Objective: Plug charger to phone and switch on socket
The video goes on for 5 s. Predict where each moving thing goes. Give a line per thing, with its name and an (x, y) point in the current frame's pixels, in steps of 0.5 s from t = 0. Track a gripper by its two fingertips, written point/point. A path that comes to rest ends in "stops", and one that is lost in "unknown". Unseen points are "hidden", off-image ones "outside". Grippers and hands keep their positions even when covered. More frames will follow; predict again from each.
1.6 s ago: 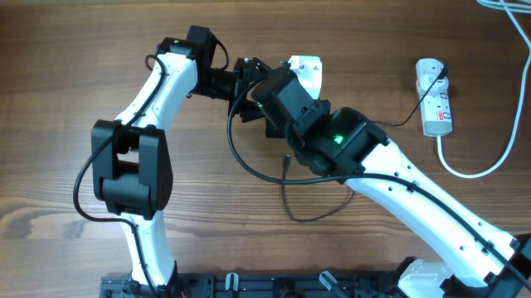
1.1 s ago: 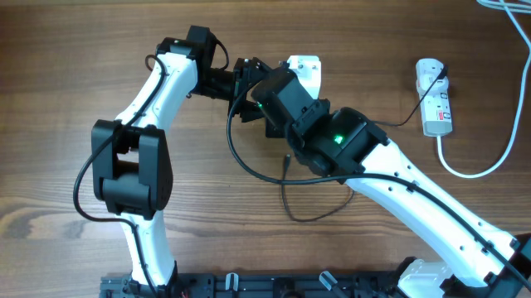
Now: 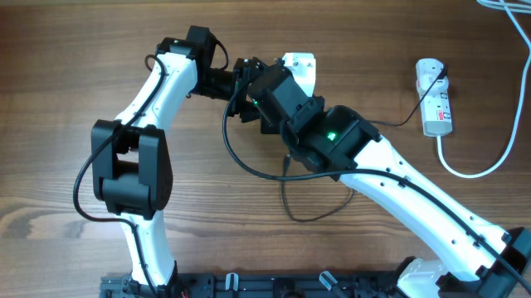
blue-screen smartphone: hidden hidden hidden (281, 102) (281, 101) (278, 100) (277, 99) (262, 100) (232, 111) (219, 116) (218, 116)
robot's left gripper: (280, 111)/(286, 80) (280, 111)/(286, 80) (278, 115)/(286, 72) (279, 110)/(285, 76) (282, 104)/(285, 81) (284, 102)/(287, 85) (286, 94)/(286, 93) (262, 97)/(262, 97) (227, 110)/(227, 109) (215, 112)/(215, 112) (214, 112)/(214, 111)
robot's right gripper: (278, 99)/(286, 99) (280, 99)/(284, 99) (281, 102)/(282, 102) (293, 105)/(293, 106) (289, 101)/(289, 102) (287, 100)/(287, 102) (285, 86)/(287, 110) (284, 81)/(313, 118) (274, 144)/(314, 151) (271, 159)/(301, 163) (277, 153)/(298, 157)

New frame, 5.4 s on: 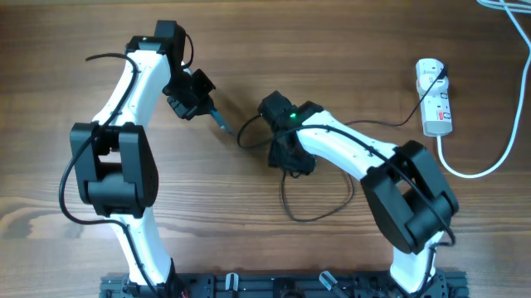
blue-screen smartphone: (217, 116) (217, 116) (217, 116) (217, 116) (217, 116) (217, 116) (237, 90) (260, 79) (282, 84) (288, 87) (289, 88)
black charger cable: (348, 162) (348, 162) (348, 162) (348, 162) (348, 162) (348, 162) (347, 162) (346, 160) (347, 158) (345, 152) (345, 151)
robot's left gripper: (213, 112)/(214, 111) (213, 112)/(214, 111) (213, 112)/(214, 111) (213, 112)/(214, 111) (213, 112)/(214, 111) (213, 112)/(214, 111) (237, 90)/(238, 90) (282, 82)/(282, 81) (292, 83)/(292, 83) stops
robot's right gripper: (279, 165)/(297, 169) (282, 168)/(294, 171) (283, 168)/(292, 170) (285, 169)/(290, 170) (285, 170)/(290, 171) (287, 171)/(288, 171) (287, 169)/(288, 169) (267, 184)/(267, 184) (283, 169)/(283, 169) (283, 150)/(284, 150) (284, 149)/(284, 149)

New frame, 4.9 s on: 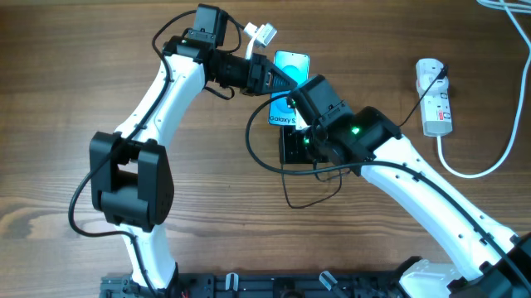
blue-screen smartphone: (289, 88) (289, 89) (287, 87) (286, 88) (285, 86) (283, 85) (284, 89) (276, 92) (270, 110) (267, 122) (269, 128)
robot's left gripper: (295, 85)/(295, 85) (294, 85)/(295, 85) (293, 85)/(293, 85) (293, 85)/(293, 85) (291, 84)/(291, 84) (289, 82)/(289, 82) (289, 87)/(289, 87) (281, 90)/(282, 90) (274, 108)/(274, 108) (271, 121)/(271, 121) (274, 127)/(274, 127)
robot's right gripper: (283, 150)/(283, 150) (285, 147)/(286, 147) (284, 145)/(284, 145) (282, 144)/(282, 144) (280, 141)/(280, 140) (279, 137)/(281, 137) (275, 133)/(299, 130) (283, 143)/(326, 141) (284, 144)/(328, 146) stops

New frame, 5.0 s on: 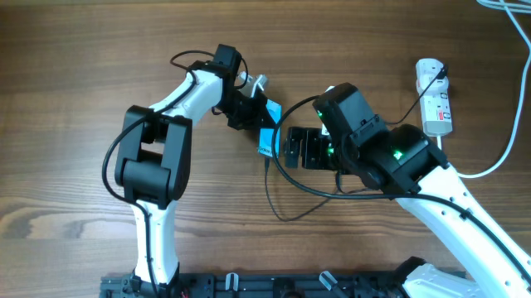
robot's left gripper: (274, 127)/(274, 127) (270, 131)/(276, 130) (256, 132)/(276, 127) (227, 132)/(261, 125) (179, 81)/(224, 69) stops
robot's right gripper: (284, 147)/(328, 149) (284, 148)/(328, 151) (284, 152)/(328, 155) (294, 147)/(339, 152) (389, 93)/(431, 114) (468, 80)/(506, 106) (460, 96)/(493, 119) (454, 93)/(486, 116) (450, 94)/(481, 117) (446, 94)/(476, 116) (444, 94)/(474, 117)

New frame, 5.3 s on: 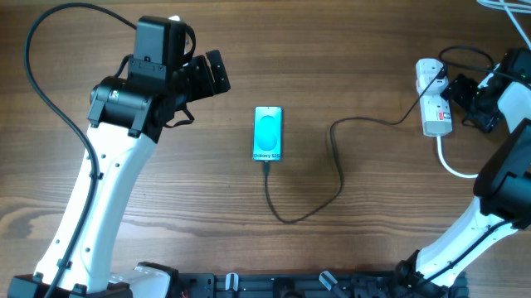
robot's right gripper: (442, 96)/(471, 118) (454, 104)/(482, 133) (447, 98)/(483, 128) (429, 144)/(470, 169) (419, 159)/(458, 186) (392, 138)/(434, 145) (382, 155)/(427, 145) (381, 152)/(428, 141) (378, 155)/(423, 148) stops

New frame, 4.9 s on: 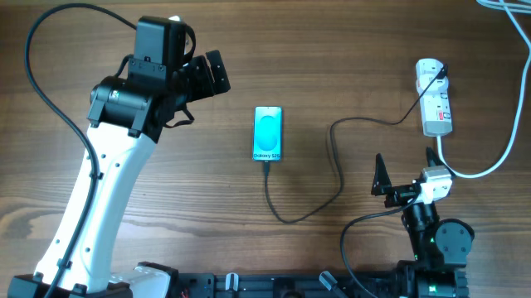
robot's left gripper: (175, 81)/(220, 69) (175, 81)/(220, 69) (175, 81)/(220, 69) (176, 92)/(222, 84) (189, 128)/(230, 139) (162, 157)/(206, 167) (149, 156)/(194, 162) (140, 156)/(183, 156) stops

